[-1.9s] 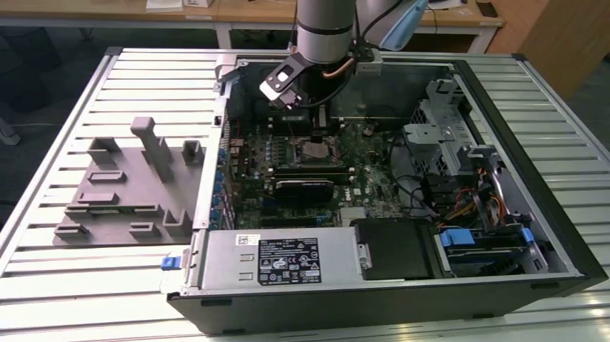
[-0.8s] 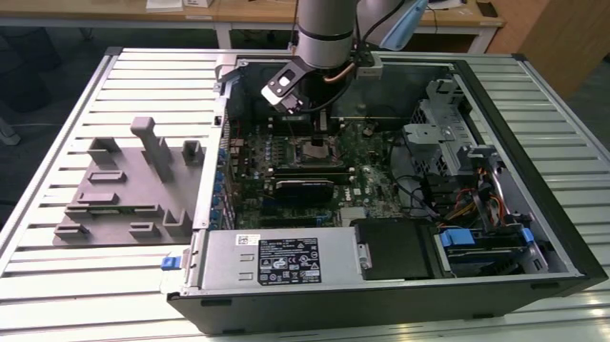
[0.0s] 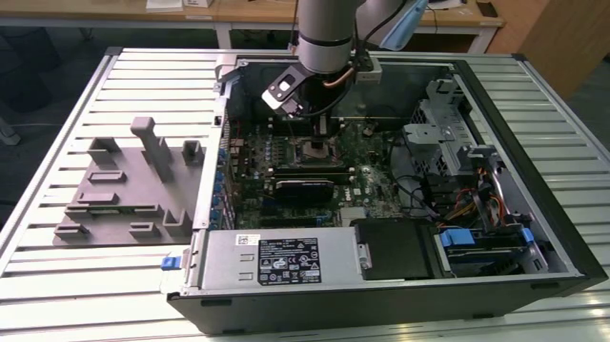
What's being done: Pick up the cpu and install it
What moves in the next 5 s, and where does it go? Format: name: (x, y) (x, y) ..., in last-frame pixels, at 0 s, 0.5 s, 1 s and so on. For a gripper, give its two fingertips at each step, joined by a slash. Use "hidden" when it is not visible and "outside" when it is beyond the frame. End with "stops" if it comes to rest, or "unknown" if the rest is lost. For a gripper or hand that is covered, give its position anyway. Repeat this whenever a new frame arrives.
gripper: (317, 147)/(317, 147) (317, 149)/(317, 148) (317, 150)/(317, 150) (317, 150)/(317, 150) (316, 151)/(316, 150) (316, 151)/(316, 151) (316, 151)/(316, 151) (316, 151)/(316, 151) (317, 148)/(317, 148) (318, 140)/(318, 140) (319, 134)/(318, 134)

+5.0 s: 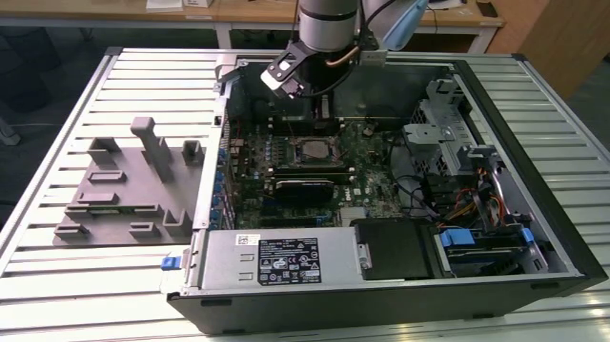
gripper: (319, 134)/(318, 134) (319, 129)/(319, 129) (320, 124)/(320, 124) (320, 124)/(320, 123) (320, 124)/(320, 123) (320, 124)/(320, 123) (323, 124)/(323, 123) (328, 123)/(328, 123) (335, 123)/(335, 123) (341, 123)/(341, 123) (346, 123)/(346, 123)

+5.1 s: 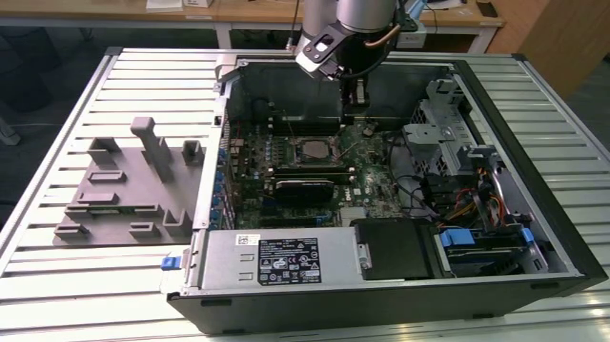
gripper: (347, 123)/(347, 123) (353, 123)/(353, 123) (361, 123)/(361, 123) (367, 123)/(367, 123) (369, 126)/(369, 125) (368, 129)/(368, 129) (368, 132)/(368, 132) (368, 133)/(367, 132) (365, 133)/(365, 132) (360, 133)/(360, 133) (353, 133)/(353, 133)

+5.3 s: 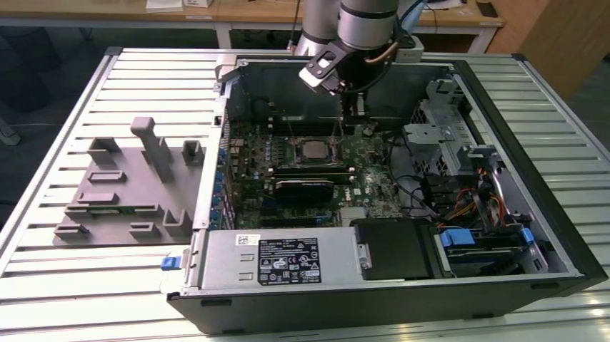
metal CPU socket load plate: (337, 136) (328, 141) (319, 147) stops
gripper: (349, 133)/(349, 133) (342, 133)/(342, 133) (335, 133)/(335, 133) (329, 133)/(329, 133) (326, 133)/(326, 133) stops

